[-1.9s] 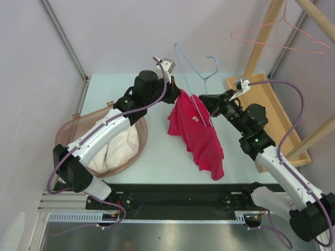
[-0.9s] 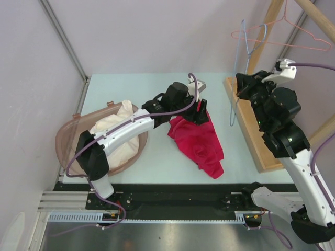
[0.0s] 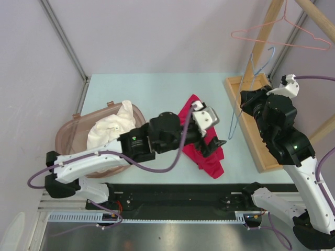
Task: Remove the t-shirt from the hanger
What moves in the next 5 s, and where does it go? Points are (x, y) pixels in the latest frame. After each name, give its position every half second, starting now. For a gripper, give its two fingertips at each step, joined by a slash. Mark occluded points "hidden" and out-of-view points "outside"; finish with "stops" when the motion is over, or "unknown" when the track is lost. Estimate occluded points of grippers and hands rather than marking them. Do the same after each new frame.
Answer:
blue wire hanger: (245, 90) (246, 97) (250, 100) (246, 99) (233, 93) (232, 93) (230, 92) (220, 83) (215, 82) (254, 73) (297, 63)
robot's left gripper: (213, 117)/(225, 140) (222, 114)/(235, 135) (226, 122)/(229, 126) (220, 118)/(220, 118) (201, 115)/(201, 115) (201, 121)/(201, 121) (198, 115)/(198, 115) (190, 113)/(192, 115) (162, 122)/(171, 128) (157, 136)/(167, 143) (162, 140)/(170, 147)
robot's right gripper: (243, 92)/(244, 92) (241, 98)/(241, 98) (240, 99)/(240, 99) (236, 97)/(242, 105) (215, 96)/(228, 102) (202, 100)/(208, 101) (188, 105)/(193, 105) (185, 103)/(185, 103) (182, 100)/(182, 100) (215, 81)/(215, 81) (258, 57)/(258, 58)

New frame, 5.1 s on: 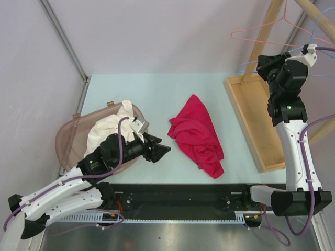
red t-shirt: (198, 137) (198, 137) (198, 137) (198, 137) (198, 137) (198, 137) (199, 133) (180, 104) (141, 99) (97, 118) (100, 129)
robot's left gripper: (162, 140)/(170, 147) (162, 140)/(170, 147) (165, 139)/(174, 148) (175, 136)/(188, 145) (192, 135)/(203, 148) (196, 140)/(201, 153) (199, 140)/(199, 141) (179, 102)/(180, 103) (134, 88)/(136, 88) (82, 108)/(83, 106) (84, 121)/(86, 119)
robot's right gripper: (261, 57)/(261, 57) (260, 63)/(261, 65) (251, 75)/(264, 90) (225, 107)/(247, 112) (225, 127)/(246, 130) (230, 132)/(250, 135) (229, 133)/(249, 137) (225, 128)/(241, 137) (212, 124)/(227, 132) (208, 124)/(223, 131) (207, 123)/(223, 130)

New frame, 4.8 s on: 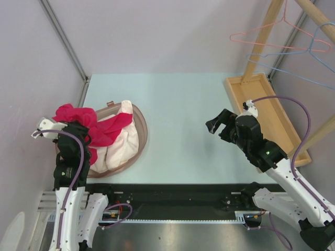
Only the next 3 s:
red t-shirt: (92, 129) (108, 129) (109, 135) (108, 137) stops
robot's left gripper: (74, 123)/(75, 121) (107, 119)/(109, 117) (113, 138)/(114, 136) (100, 134)/(108, 118) (136, 109)/(154, 104) (162, 134)/(176, 139) (161, 157)/(170, 165)
robot's right gripper: (208, 123)/(223, 130) (208, 123)/(224, 130) (209, 125)/(225, 132) (209, 126)/(225, 132) (207, 127)/(223, 134) (202, 140)/(216, 147) (200, 151)/(208, 156)

